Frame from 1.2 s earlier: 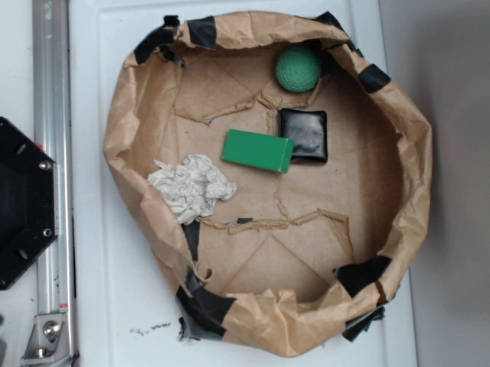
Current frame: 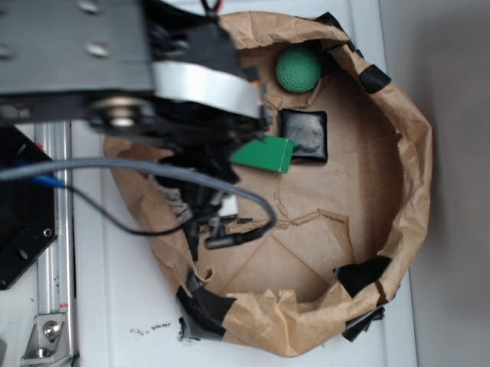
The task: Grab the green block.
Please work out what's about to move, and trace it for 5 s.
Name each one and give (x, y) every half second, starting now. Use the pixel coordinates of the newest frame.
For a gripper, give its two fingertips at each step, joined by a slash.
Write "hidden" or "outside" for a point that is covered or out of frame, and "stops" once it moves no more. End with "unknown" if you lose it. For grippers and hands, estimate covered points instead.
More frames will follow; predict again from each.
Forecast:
green block: (257, 151) (257, 151) (260, 155) (253, 150) (259, 156) (263, 159) (263, 159) (262, 155) (262, 151) hidden hidden
green dimpled ball: (298, 69) (298, 69) hidden hidden (201, 88) hidden hidden hidden hidden hidden hidden
black square pouch: (303, 136) (303, 136) hidden (335, 141) (337, 140) (338, 139) (338, 139) (338, 139) (338, 139) hidden hidden
robot gripper: (220, 203)/(228, 126) (252, 200)/(262, 128) (285, 196)/(294, 126) (292, 177)/(297, 113) (294, 187)/(297, 116) (279, 190)/(282, 117) (272, 190)/(274, 123) (282, 182)/(280, 128) (287, 187)/(282, 141) (295, 225)/(292, 177) (300, 248)/(297, 199)

